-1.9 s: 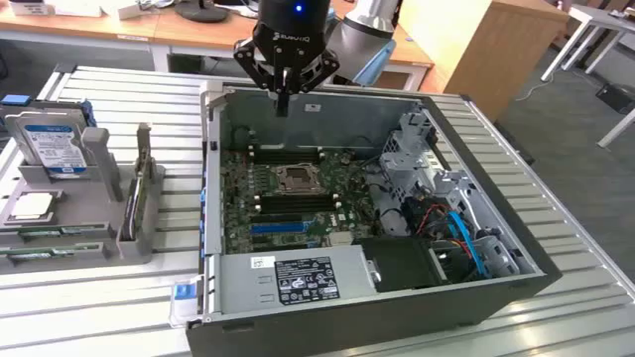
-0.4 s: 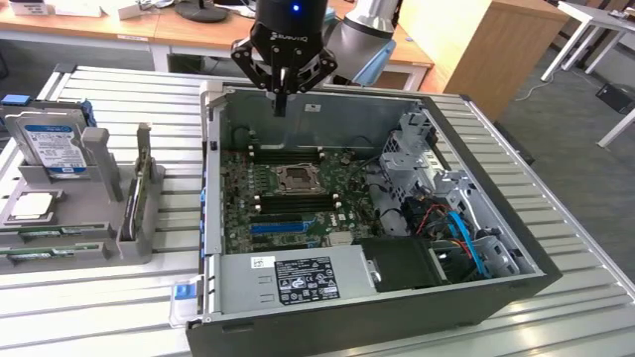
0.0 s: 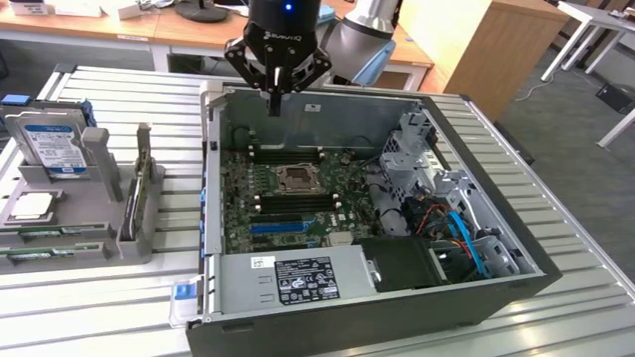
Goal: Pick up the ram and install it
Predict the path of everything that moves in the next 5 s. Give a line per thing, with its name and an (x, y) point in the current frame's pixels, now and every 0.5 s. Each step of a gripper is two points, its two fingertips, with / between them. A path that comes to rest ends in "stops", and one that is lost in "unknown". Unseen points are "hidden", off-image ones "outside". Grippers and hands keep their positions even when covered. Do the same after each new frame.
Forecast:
black Robotiq gripper: (272, 116)/(277, 116) (262, 116)/(268, 116) (251, 115)/(257, 115) (240, 115)/(246, 115) (229, 115)/(235, 115) (217, 115)/(223, 115) (205, 115)/(210, 115) (190, 114)/(196, 114) (176, 114)/(183, 114) (162, 114)/(169, 114) (148, 114)/(155, 114)

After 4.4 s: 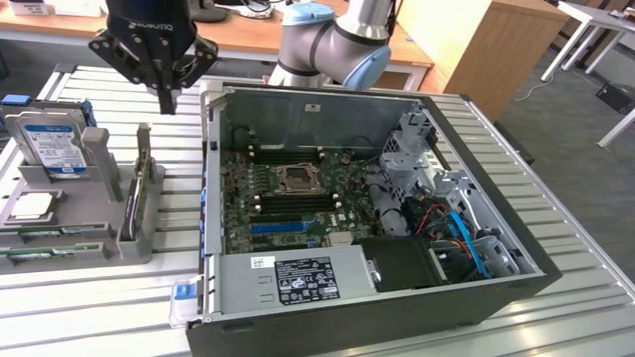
black Robotiq gripper: (165, 114)/(172, 114) (151, 114)/(158, 114) (137, 114)/(144, 114) (124, 114)/(130, 114) (110, 114)/(116, 114) (96, 114)/(103, 114) (83, 114)/(90, 114) (70, 114)/(77, 114) (57, 114)/(64, 114) (47, 114)/(54, 114) (37, 114)/(44, 114)

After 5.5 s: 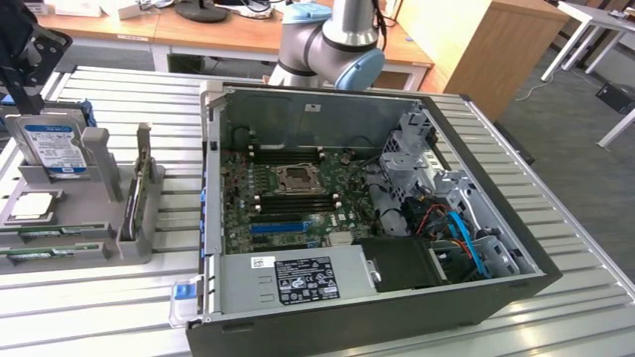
black Robotiq gripper: (27, 114)/(34, 114) (26, 115)/(33, 115) (24, 117)/(31, 117) (23, 118)/(30, 118) (22, 120)/(29, 120) (20, 123)/(27, 123) stops

